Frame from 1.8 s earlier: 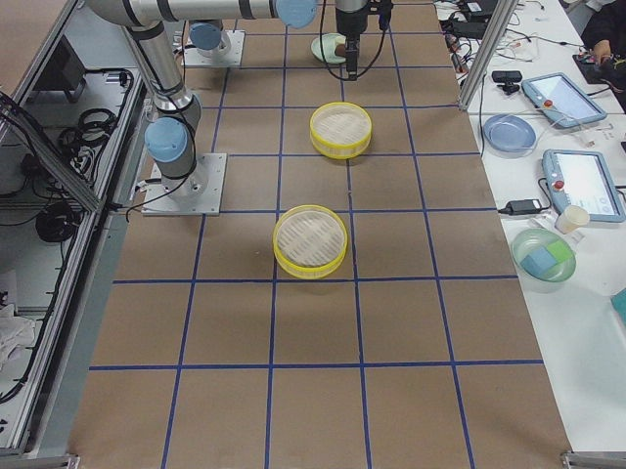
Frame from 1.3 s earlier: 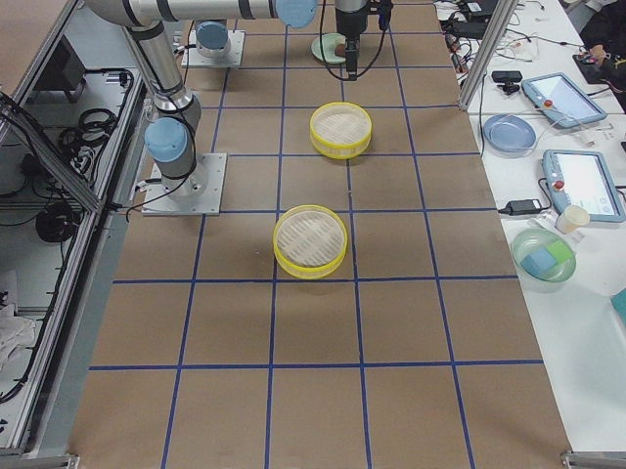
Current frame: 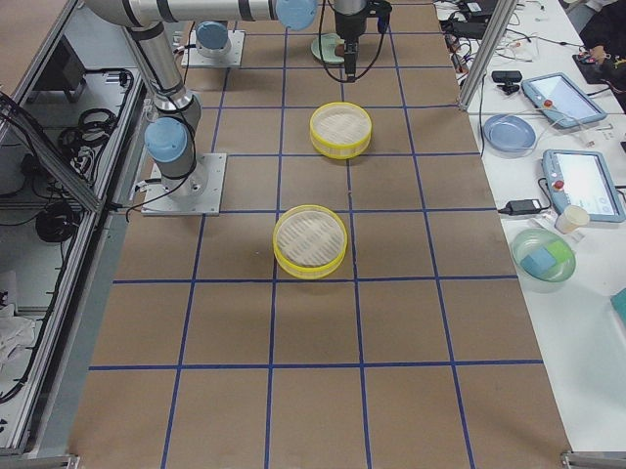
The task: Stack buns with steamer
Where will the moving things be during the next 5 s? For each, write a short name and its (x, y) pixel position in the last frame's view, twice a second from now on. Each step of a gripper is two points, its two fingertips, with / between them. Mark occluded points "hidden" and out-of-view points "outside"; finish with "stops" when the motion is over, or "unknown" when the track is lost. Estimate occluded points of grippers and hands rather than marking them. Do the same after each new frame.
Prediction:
yellow steamer basket: (310, 241) (310, 241) (310, 241) (310, 241) (310, 241) (310, 241) (309, 233) (310, 214) (321, 180) (331, 146) (341, 118)
white bun: (341, 41) (341, 41) (341, 41) (344, 38) (349, 32) (355, 30) (353, 56) (347, 78) hidden hidden hidden
left gripper: (350, 82)/(350, 77) (351, 141)/(352, 135) (352, 200)/(354, 193) (343, 242)/(345, 234) (324, 264)/(326, 257) (311, 281)/(311, 275) (315, 274)/(315, 269) (323, 254)/(323, 250) (334, 216)/(335, 212) (346, 178)/(346, 174) (355, 146)/(356, 143)
right gripper: outside outside outside (344, 38)/(344, 33) (349, 31)/(349, 27) (354, 29)/(354, 25) (351, 54)/(352, 50) (346, 77)/(347, 72) (348, 74)/(349, 69) (350, 72)/(351, 67) (353, 65)/(353, 61)

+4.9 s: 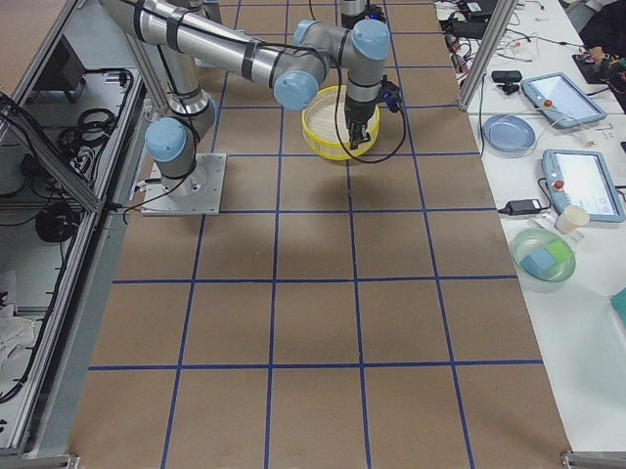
left gripper: (354, 149)/(355, 145) (357, 140)/(358, 136) (358, 134)/(359, 130) (355, 136)/(356, 132) (353, 137)/(354, 133) (353, 139)/(354, 135) (352, 138)/(353, 134) (351, 135)/(352, 131) (352, 134)/(353, 130) (355, 127)/(356, 122) (360, 116)/(361, 110)
right gripper: (352, 70)/(352, 65) (354, 49)/(354, 44) (354, 37)/(354, 32) (350, 42)/(350, 37) (346, 47)/(346, 42) (346, 49)/(346, 44) (347, 45)/(347, 41) (350, 33)/(350, 28) (348, 18)/(348, 13) outside outside

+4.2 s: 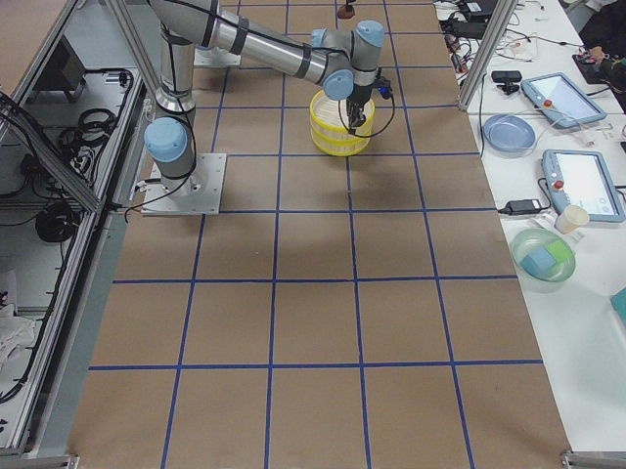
brown bun: (345, 12) hidden hidden hidden hidden (337, 106) (340, 109) (342, 114) stops
left gripper: (352, 134)/(353, 129) (357, 123)/(358, 117) (362, 112)/(363, 106) (362, 101)/(363, 95) (355, 90)/(356, 84) (349, 80)/(349, 74) (344, 77)/(344, 71) (340, 78)/(340, 72) (341, 71)/(340, 65) stops
right gripper: (347, 12)/(347, 7) outside outside outside outside (337, 91)/(336, 85) (344, 74)/(344, 68) (354, 50)/(354, 45) outside outside outside

